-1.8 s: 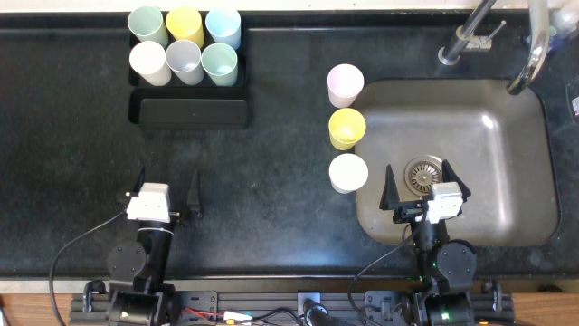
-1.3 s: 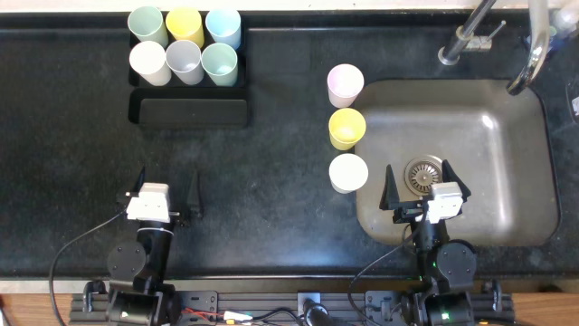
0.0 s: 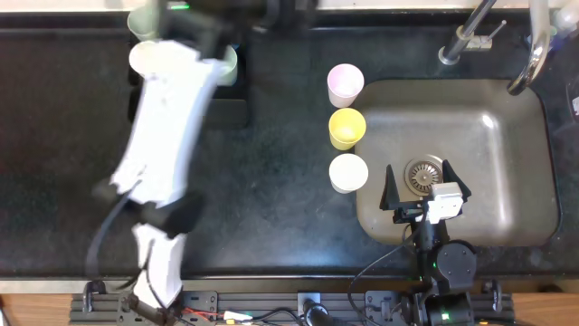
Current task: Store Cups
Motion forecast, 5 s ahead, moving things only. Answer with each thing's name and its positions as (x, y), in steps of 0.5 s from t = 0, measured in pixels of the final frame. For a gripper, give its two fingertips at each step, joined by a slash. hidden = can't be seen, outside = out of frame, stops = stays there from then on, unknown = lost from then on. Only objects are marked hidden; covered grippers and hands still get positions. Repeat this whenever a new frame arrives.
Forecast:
pink cup: (346, 85) (346, 85) (346, 85) (343, 85) (336, 84) (150, 16) (126, 87) (136, 92) (146, 98) (150, 100) hidden
robot's left gripper: outside/(321, 0) (303, 70)/(347, 59) (302, 86)/(343, 72) (300, 91)/(340, 78) (319, 83)/(319, 83) (128, 30)/(129, 30) (106, 99)/(107, 98) (120, 103)/(121, 103) (130, 109)/(130, 108) (122, 128)/(147, 93) (214, 81)/(258, 59)

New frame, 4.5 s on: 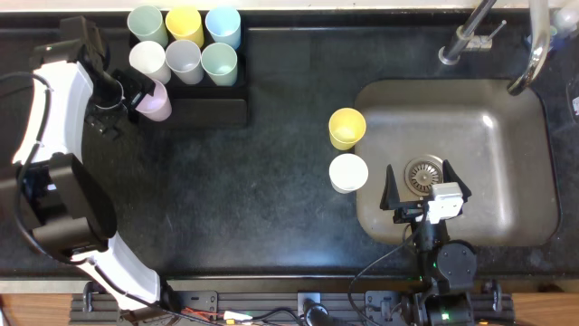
yellow cup: (346, 129) (346, 129) (346, 129) (339, 125) (332, 121) (305, 114) (194, 93) (190, 92) (186, 91) (186, 97) (187, 100)
robot's left gripper: (122, 128)/(147, 93) (214, 81)/(258, 59) (296, 123)/(341, 115) (300, 135)/(343, 127) (312, 134)/(334, 130) (289, 105)/(291, 104) (176, 102)/(176, 101) (167, 94)/(167, 93) (171, 101)/(172, 101) (172, 108)/(173, 106) (158, 124)/(184, 91)

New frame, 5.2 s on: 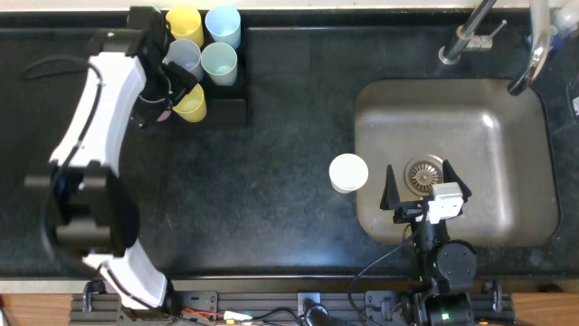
white cup: (348, 173) (348, 173) (348, 173) (348, 173) (348, 173) (348, 173) (348, 173) (348, 173) (348, 173) (337, 153) (319, 119)
robot's left gripper: (156, 124)/(182, 90) (89, 198)/(137, 163) (128, 155)/(178, 155) (148, 163)/(196, 170) stops
robot's right gripper: (394, 167)/(445, 163) (394, 167)/(445, 163) (394, 167)/(445, 163) (394, 167)/(445, 163) (394, 167)/(445, 163) (394, 167)/(445, 163) (391, 171)/(441, 166) (400, 173)/(455, 163) (364, 173)/(406, 154) (362, 170)/(400, 152) (377, 165)/(380, 163)

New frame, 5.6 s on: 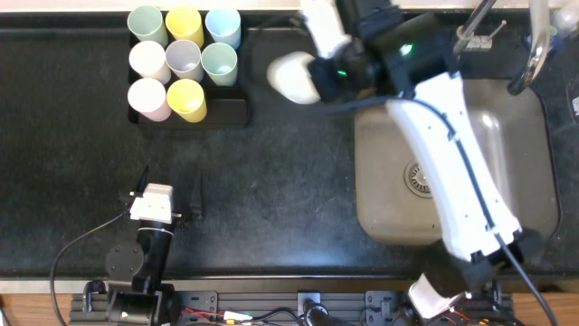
white cup: (297, 78) (221, 99) (224, 99) (228, 102) (233, 104) stops
robot's right gripper: (317, 69)/(317, 69) (239, 90)/(239, 90) (243, 90)/(243, 90) (243, 94)/(243, 94) (252, 99)/(252, 99) (254, 102)/(254, 102) (235, 113)/(266, 84) (228, 61)/(267, 32) (325, 19)/(378, 2) (387, 95)/(443, 96) (417, 120)/(471, 131)

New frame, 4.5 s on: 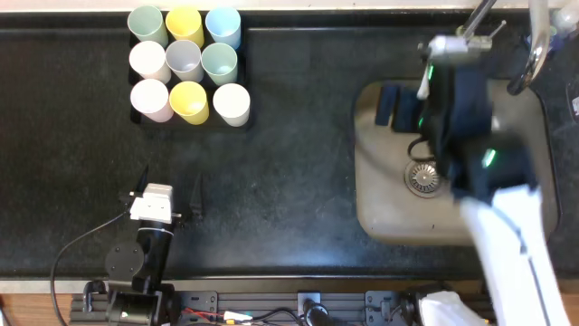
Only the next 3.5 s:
robot's right gripper: (387, 95)/(443, 96) (417, 120)/(471, 131) (428, 140)/(478, 154) (431, 163)/(478, 179) (447, 162)/(494, 184) (443, 161)/(490, 182) (396, 165)/(439, 167) (391, 167)/(434, 167)

